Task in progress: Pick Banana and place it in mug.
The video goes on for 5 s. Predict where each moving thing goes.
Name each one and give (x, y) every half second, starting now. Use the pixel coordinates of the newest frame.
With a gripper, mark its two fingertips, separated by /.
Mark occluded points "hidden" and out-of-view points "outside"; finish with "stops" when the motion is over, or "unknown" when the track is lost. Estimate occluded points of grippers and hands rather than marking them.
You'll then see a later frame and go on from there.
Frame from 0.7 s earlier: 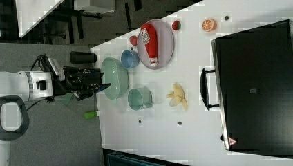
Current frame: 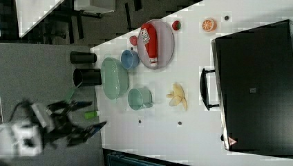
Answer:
peeled toy banana: (178, 96) (178, 96) (178, 96) (177, 95) (175, 93) (161, 93) (123, 96) (89, 99) (108, 100) (126, 101) (137, 101)
black two-finger gripper: (92, 103)/(107, 122) (136, 100)/(149, 112) (159, 97)/(172, 106) (171, 96)/(181, 102) (176, 96)/(181, 98) (164, 97)/(168, 99) (127, 100)/(131, 101) (92, 102)/(96, 104) (103, 101)/(110, 106) (114, 100)/(123, 108) (118, 100)/(128, 111)

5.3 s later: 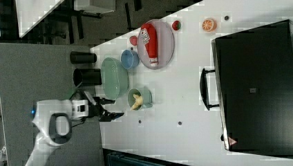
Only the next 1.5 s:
black two-finger gripper: (115, 101)/(125, 114) (97, 96)/(107, 114) (94, 95)/(104, 116) (103, 98)/(112, 120)

